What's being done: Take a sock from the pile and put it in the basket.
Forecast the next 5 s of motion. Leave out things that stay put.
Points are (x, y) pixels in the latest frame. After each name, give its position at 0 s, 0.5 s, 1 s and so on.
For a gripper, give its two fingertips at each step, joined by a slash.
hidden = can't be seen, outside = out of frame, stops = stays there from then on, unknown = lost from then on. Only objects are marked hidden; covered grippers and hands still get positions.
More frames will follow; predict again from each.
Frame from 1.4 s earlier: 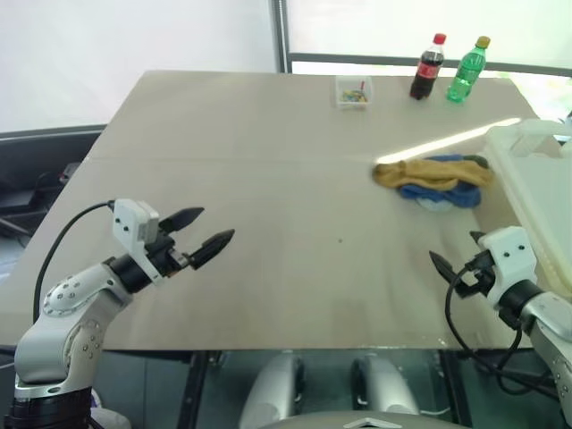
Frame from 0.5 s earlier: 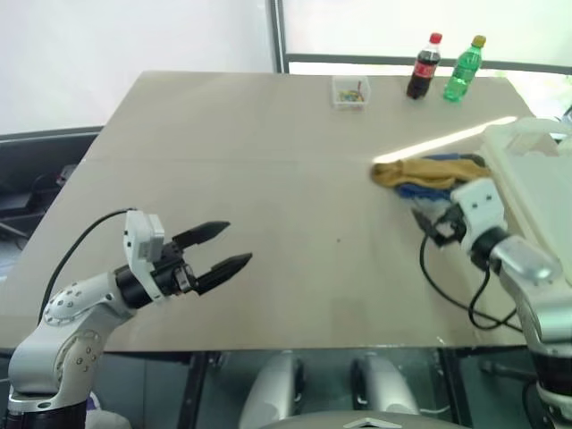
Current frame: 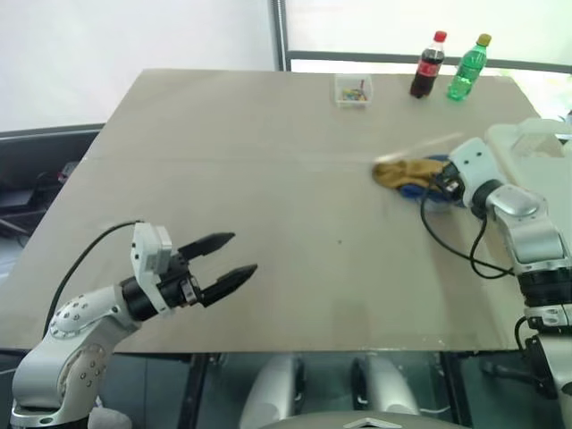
mustard yellow sock: (445, 171) (437, 171) (428, 171) (388, 195) (347, 240) (328, 259) (327, 261) (326, 262) (325, 263) (327, 262) (333, 262)
left gripper: (235, 234)/(258, 265) (236, 235)/(259, 266) (237, 236)/(260, 268) (239, 235)/(262, 267) (241, 236)/(264, 269) (253, 240)/(274, 274) (257, 240)/(278, 274) (262, 241)/(282, 274) (272, 249)/(290, 284) (283, 248)/(300, 285) (281, 248)/(300, 282)
right gripper: (427, 179)/(447, 164) (423, 179)/(436, 168) (419, 180)/(426, 172) (383, 207)/(388, 201) (349, 253)/(354, 246) (332, 276)/(335, 259) (334, 274)/(338, 251) (336, 273)/(341, 242) (342, 278)/(347, 245) (352, 245)/(358, 231) (359, 246)/(363, 241)

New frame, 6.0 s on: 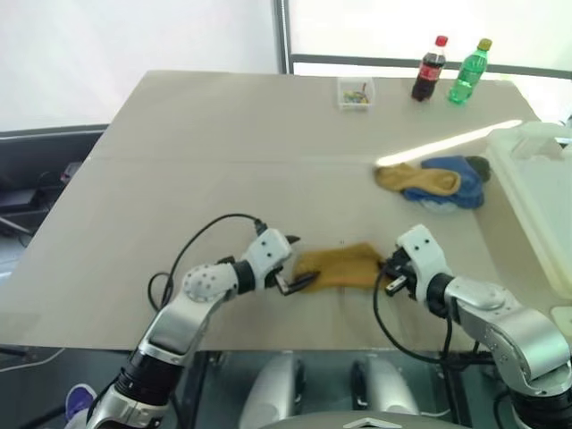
mustard yellow sock: (414, 176) (414, 176) (414, 176) (414, 176) (414, 176) (414, 176) (414, 176) (357, 193) (284, 164) (324, 224) (324, 224)
left gripper: (301, 238)/(320, 273) (300, 252)/(310, 265) (290, 261)/(295, 266) (279, 252)/(289, 261) (268, 238)/(285, 255) (266, 231)/(286, 251) (265, 227)/(287, 248) (257, 217)/(279, 236) (228, 224)/(248, 235) (245, 215)/(266, 227) (270, 224)/(290, 238)
right gripper: (379, 269)/(382, 264) (382, 267)/(385, 262) (379, 269)/(383, 265) (381, 250)/(398, 242) (384, 224)/(416, 212) (378, 197)/(399, 186) (372, 175)/(377, 168) (323, 190)/(327, 187) (301, 138)/(304, 132) (349, 216)/(354, 212) (356, 195)/(371, 181)

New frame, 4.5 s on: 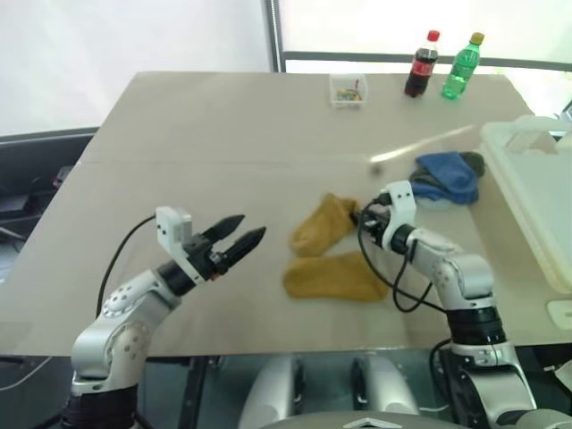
mustard yellow sock: (324, 224) (324, 224) (325, 225) (330, 225) (336, 225) (340, 223) (345, 241) (343, 265) (341, 271) (343, 277) (344, 279)
left gripper: (245, 215)/(266, 227) (270, 224)/(290, 238) (292, 228)/(304, 236) (292, 217)/(306, 230) (290, 212)/(307, 227) (307, 219)/(312, 221) (303, 234)/(308, 237) (299, 250)/(308, 260) (294, 255)/(308, 273) (284, 257)/(299, 284) (274, 259)/(288, 291)
right gripper: (349, 216)/(354, 212) (356, 195)/(371, 181) (341, 207)/(350, 194) (350, 216)/(360, 205) (362, 223)/(372, 214) (369, 224)/(374, 220) (379, 239)/(385, 234) (377, 264)/(383, 260) (375, 273)/(381, 270) (375, 278)/(383, 271) (374, 272)/(385, 255)

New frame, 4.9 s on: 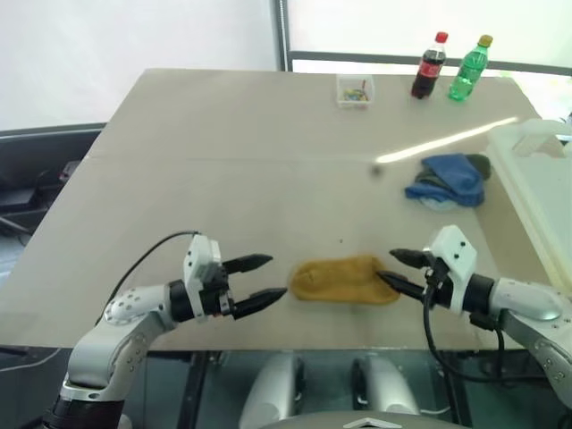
mustard yellow sock: (344, 280) (344, 280) (343, 278) (342, 277) (342, 277) (342, 277) (344, 277) (355, 279) (369, 282) (375, 283) (375, 283)
mustard yellow sock: (344, 279) (344, 279) (343, 277) (342, 276) (342, 276) (342, 276) (344, 276) (355, 277) (369, 280) (375, 282) (375, 282)
left gripper: (273, 257)/(288, 290) (274, 265)/(288, 296) (282, 271)/(294, 300) (291, 273)/(304, 297) (298, 270)/(312, 286) (296, 275)/(307, 284) (312, 280)/(321, 284) (337, 277)/(346, 281) (368, 265)/(376, 266) (388, 258)/(396, 257) (391, 259)/(400, 258)
right gripper: (375, 273)/(389, 252) (366, 272)/(369, 267) (361, 276)/(364, 271) (357, 278)/(359, 273) (355, 277)/(358, 273) (355, 277)/(358, 273) (356, 277)/(358, 273) (359, 279)/(362, 275) (369, 284)/(372, 279) (385, 278)/(388, 274) (391, 271)/(394, 266)

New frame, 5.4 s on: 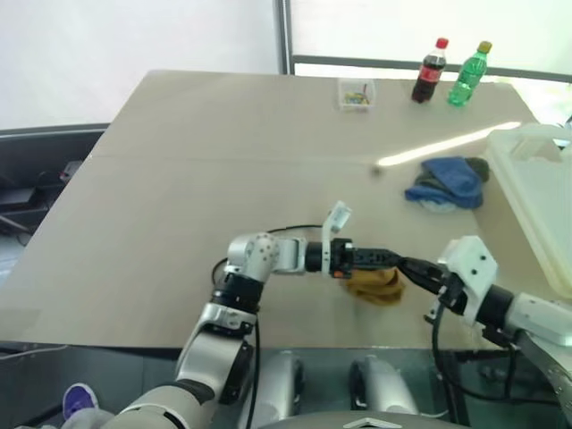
mustard yellow sock: (375, 282) (377, 282) (377, 280) (377, 279) (379, 283) (385, 260) (468, 172) (543, 148) (547, 161) stops
mustard yellow sock: (375, 282) (377, 281) (377, 279) (377, 278) (379, 282) (385, 259) (468, 171) (543, 147) (547, 160) stops
left gripper: (394, 260)/(402, 259) (391, 254)/(401, 249) (348, 252)/(358, 269) (303, 253)/(314, 293) (302, 258)/(312, 300) (306, 243)/(319, 286) (319, 229)/(334, 272) (321, 220)/(340, 260) (317, 204)/(339, 242) (288, 212)/(312, 246) (259, 220)/(284, 250)
right gripper: (396, 265)/(399, 259) (384, 273)/(388, 268) (378, 275)/(389, 255) (373, 277)/(391, 244) (372, 291)/(388, 265) (380, 266)/(390, 255) (460, 176)/(467, 169) (534, 150)/(542, 140) (531, 169)/(542, 155) (486, 198)/(494, 187) (442, 227)/(447, 219)

